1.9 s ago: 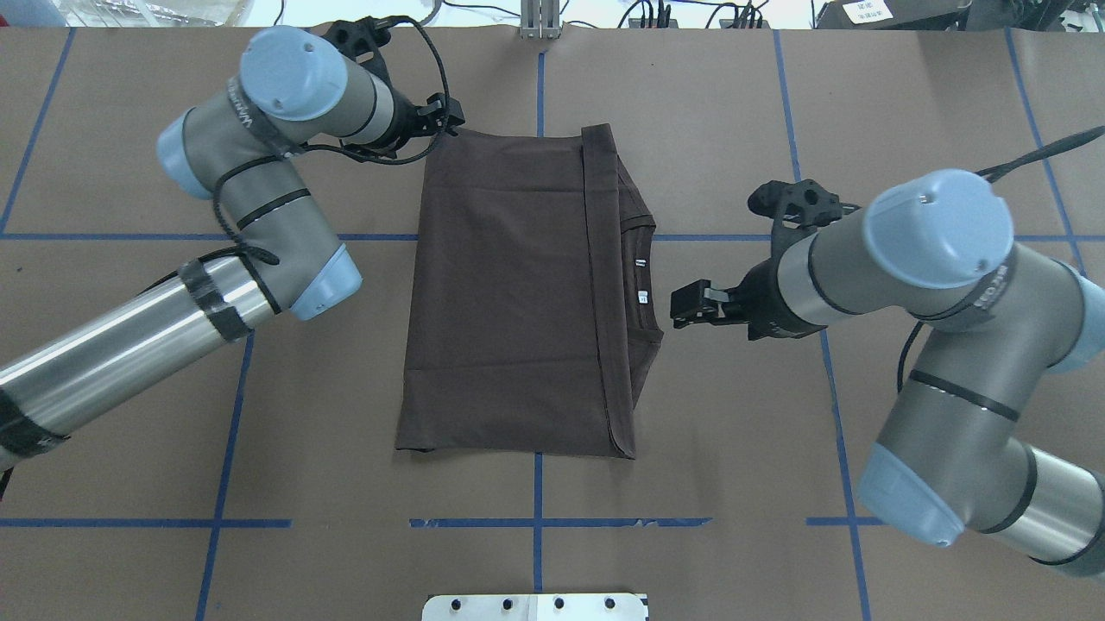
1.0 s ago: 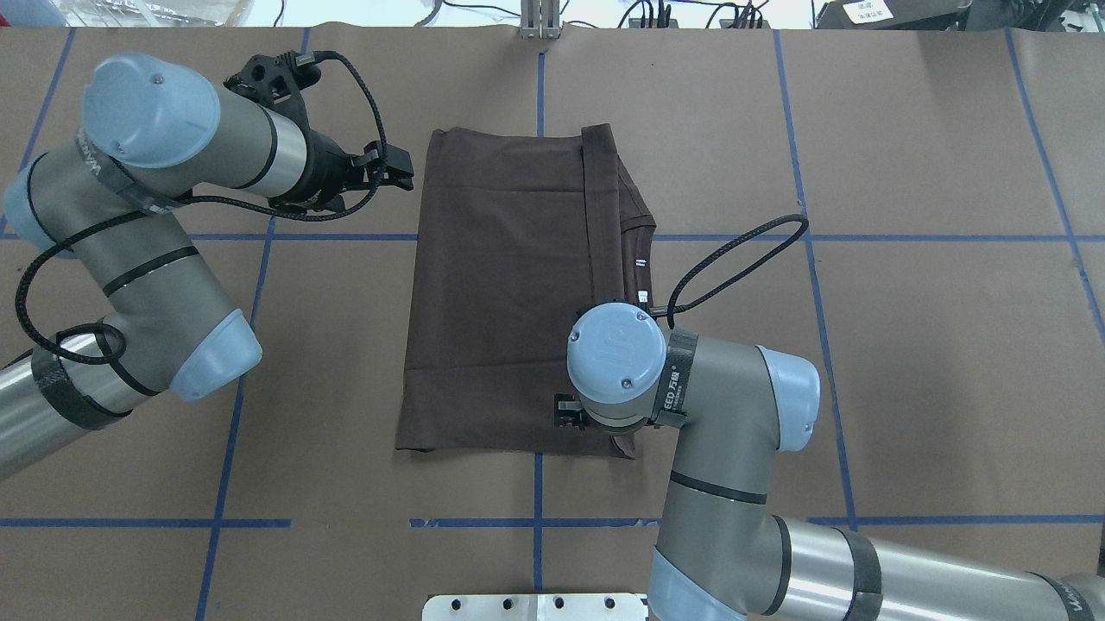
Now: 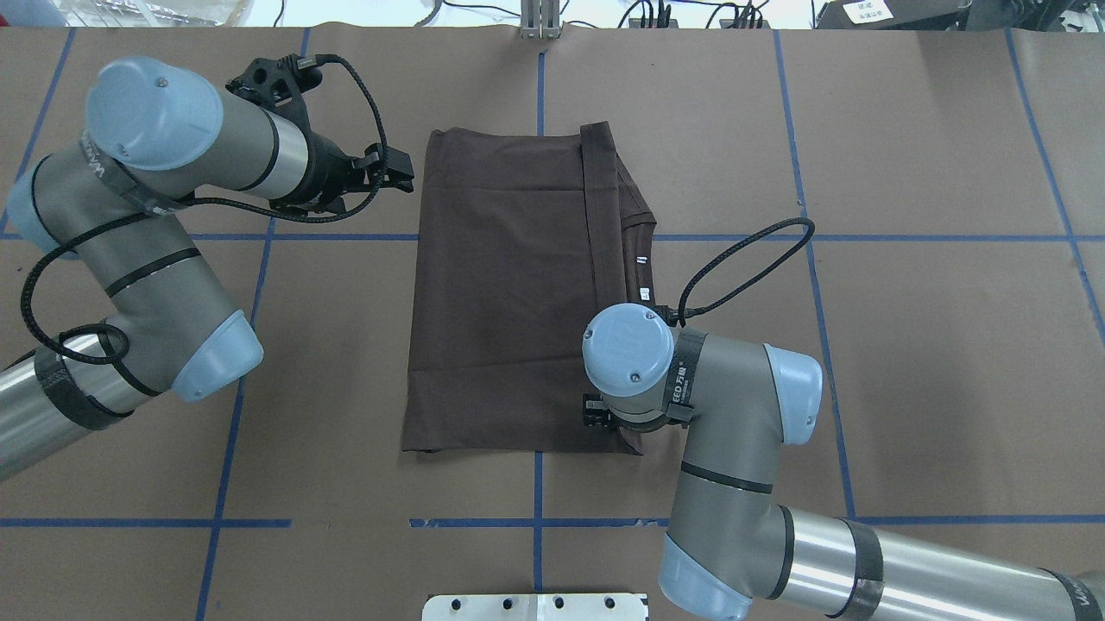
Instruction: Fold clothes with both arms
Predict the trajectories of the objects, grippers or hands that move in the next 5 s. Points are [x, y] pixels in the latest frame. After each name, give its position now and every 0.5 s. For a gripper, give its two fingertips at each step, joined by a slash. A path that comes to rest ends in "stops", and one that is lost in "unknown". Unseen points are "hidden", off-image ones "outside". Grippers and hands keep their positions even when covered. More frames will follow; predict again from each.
robot's left gripper: [346, 205]/[408, 185] [346, 206]/[407, 186] [352, 215]/[413, 195] [357, 221]/[418, 202] [359, 220]/[420, 201] [359, 221]/[420, 202] [358, 221]/[419, 203] [360, 220]/[422, 201] [363, 218]/[424, 200] [362, 218]/[423, 200] [346, 204]/[408, 190]
robot's right gripper: [615, 424]/[680, 422] [621, 420]/[686, 418] [641, 405]/[707, 404] [689, 403]/[756, 402] [671, 346]/[739, 343] [612, 289]/[674, 284] [611, 282]/[672, 278] [651, 260]/[711, 254] [685, 229]/[746, 222] [638, 205]/[699, 198] [598, 174]/[656, 166]

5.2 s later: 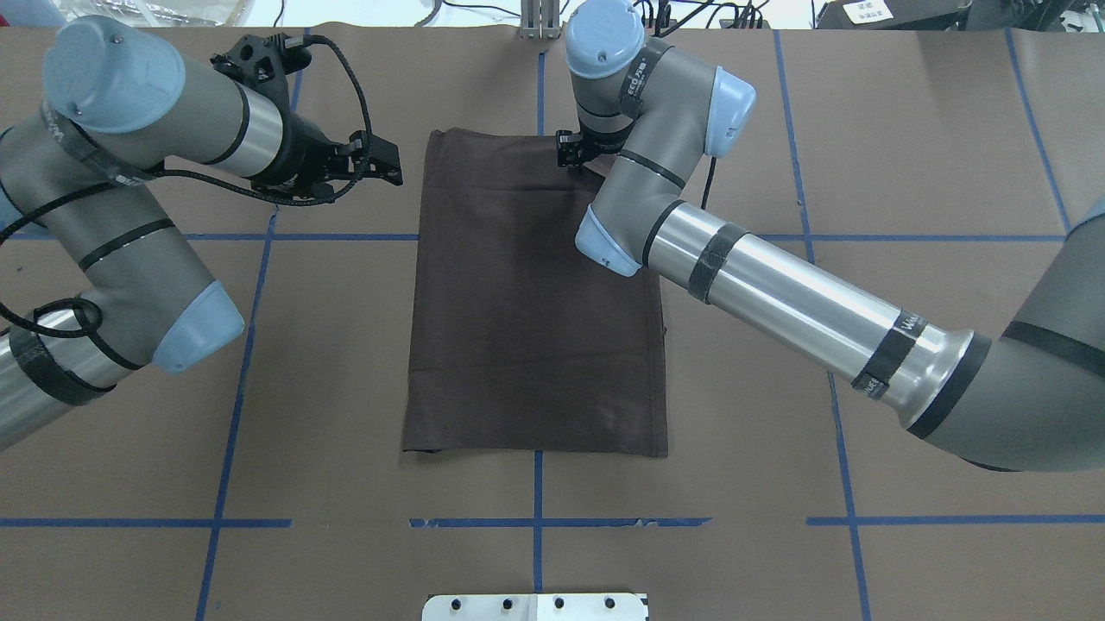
dark brown T-shirt: [535, 295] [535, 295] [538, 292] [576, 249] stops
robot's left gripper: [336, 194]/[398, 178] [326, 185]/[388, 168] [328, 185]/[390, 168] [331, 184]/[393, 166] [331, 183]/[394, 165] [390, 272]/[450, 248] [441, 353]/[496, 321] [430, 366]/[483, 334] [430, 377]/[483, 346] [442, 387]/[488, 362] [465, 376]/[469, 374]
robot's right gripper: [583, 170]/[640, 161] [575, 174]/[630, 164] [601, 152]/[656, 142] [684, 87]/[742, 73] [674, 87]/[733, 73] [656, 125]/[715, 121] [650, 152]/[711, 164] stops

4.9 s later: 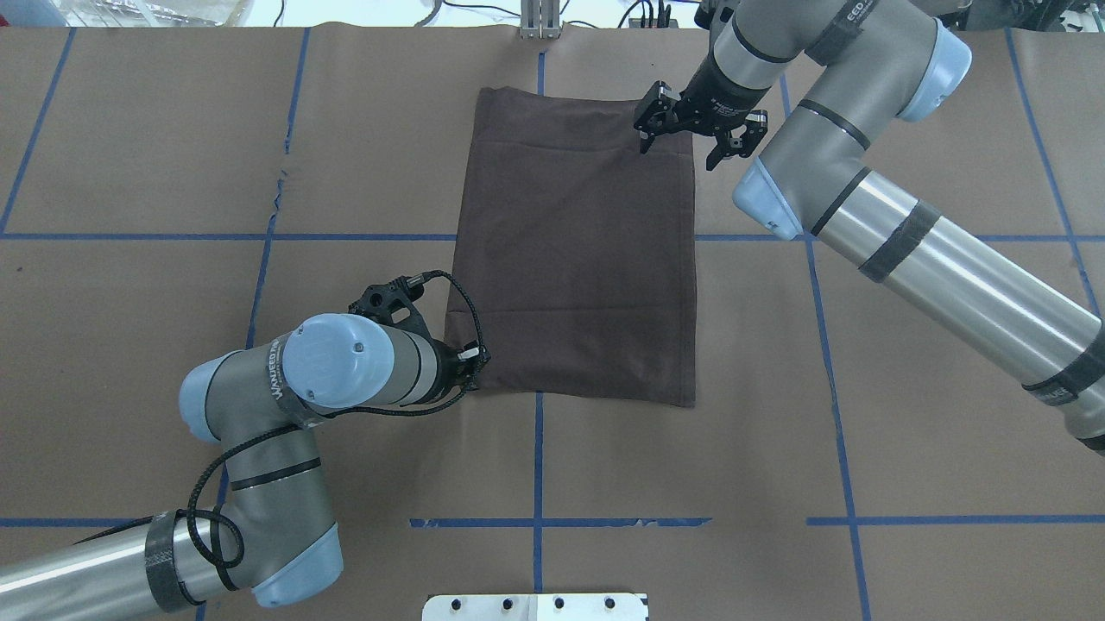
dark brown T-shirt: [577, 248] [577, 250] [577, 251] [576, 252] [575, 253] [575, 254] [575, 254] [573, 254] [573, 256] [564, 273] [554, 291]
robot's right gripper: [644, 150]/[705, 165] [653, 167]/[714, 186] [647, 283]/[707, 315] [637, 352]/[694, 387] [639, 379]/[696, 411] [645, 376]/[702, 407] [649, 374]/[703, 404] [650, 378]/[694, 402] [644, 379]/[677, 397] [645, 378]/[648, 380] [637, 374]/[641, 376]

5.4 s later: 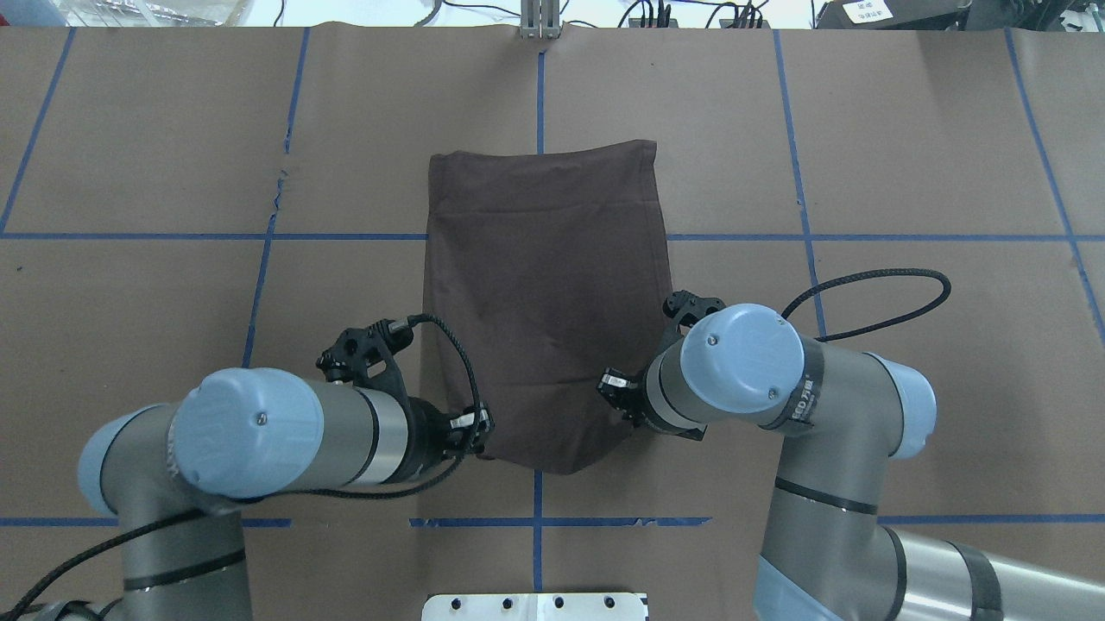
dark brown T-shirt: [547, 304] [539, 307] [530, 310] [522, 314] [521, 304] [521, 295] stops
robot's left gripper: [477, 433]/[479, 432] [462, 537]/[464, 536] [451, 456]/[453, 455] [429, 277]/[432, 276] [361, 166]/[399, 153] [335, 154]/[396, 139] [304, 171]/[367, 159] [282, 174]/[346, 165] stops
robot's right gripper: [630, 409]/[634, 411] [617, 456]/[622, 458] [608, 372]/[612, 374] [582, 263]/[586, 265] [581, 161]/[609, 171] [599, 118]/[660, 134] [615, 137]/[678, 152] [584, 174]/[641, 199] [560, 207]/[609, 235] [565, 210]/[597, 229] [575, 214]/[586, 220]

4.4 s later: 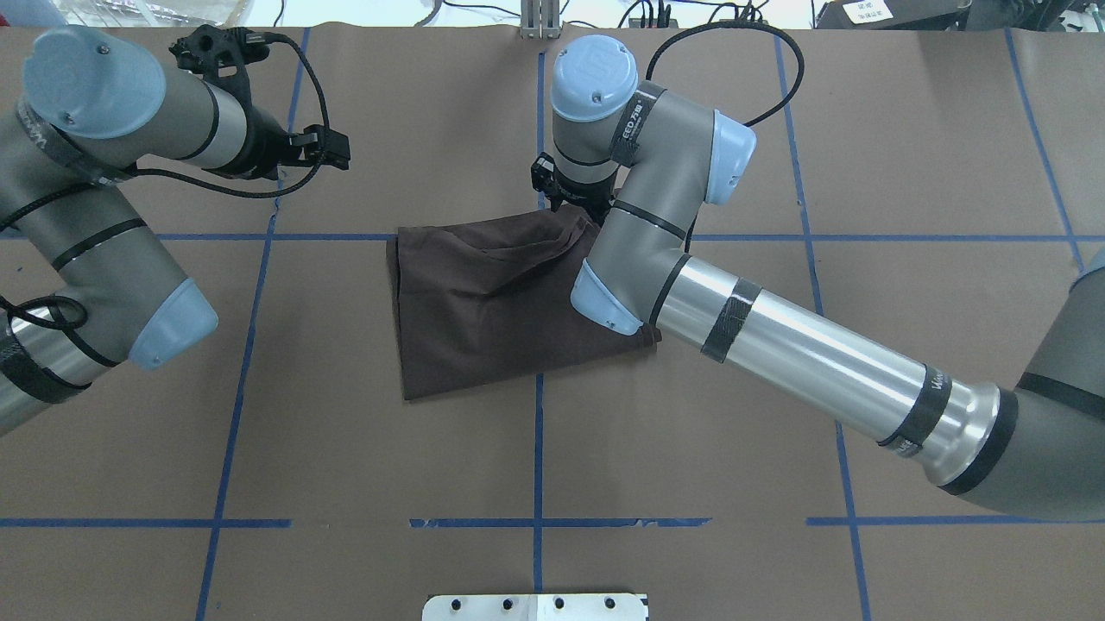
robot's left gripper: [278, 171]/[343, 162] [278, 171]/[342, 162] [277, 171]/[342, 161] [275, 169]/[340, 159] [275, 168]/[340, 159] [276, 167]/[340, 157] [276, 168]/[340, 157] [275, 168]/[340, 158] [275, 168]/[339, 158] [248, 141]/[314, 132] [79, 79]/[151, 91]
robot's right gripper: [560, 208]/[601, 231] [573, 214]/[586, 221] [589, 204]/[591, 205] [605, 187]/[605, 187] [572, 194]/[602, 216] [555, 212]/[600, 247] [581, 220]/[592, 228] [593, 209]/[594, 209] [610, 196]/[614, 200] [688, 113]/[728, 132] [905, 89]/[974, 88]

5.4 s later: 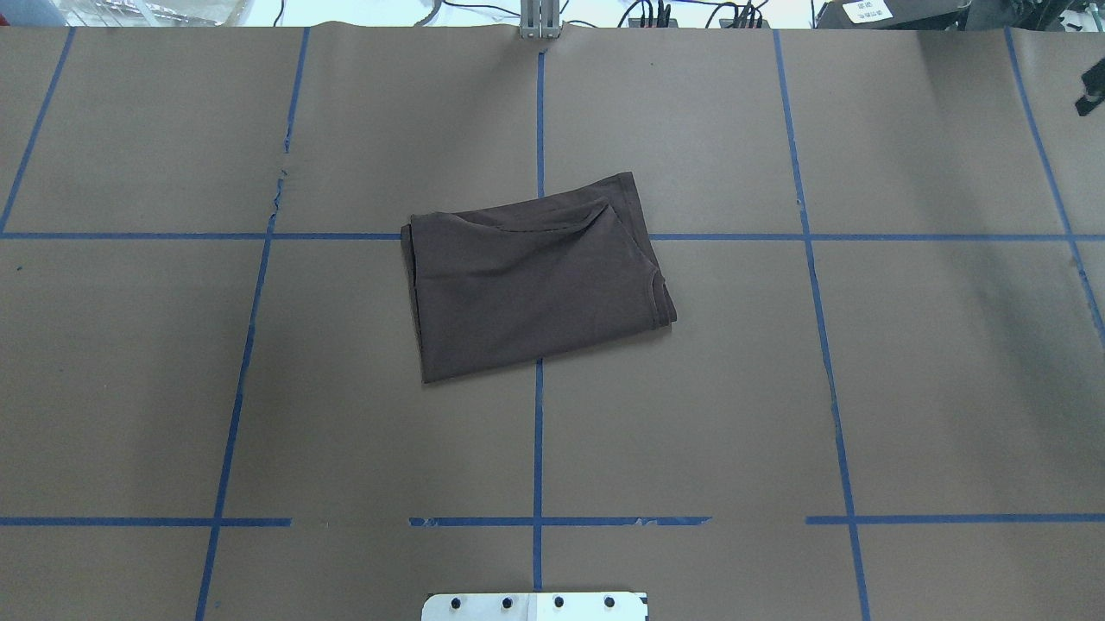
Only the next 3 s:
robot's right gripper: [1076, 112]/outside outside outside outside outside outside outside

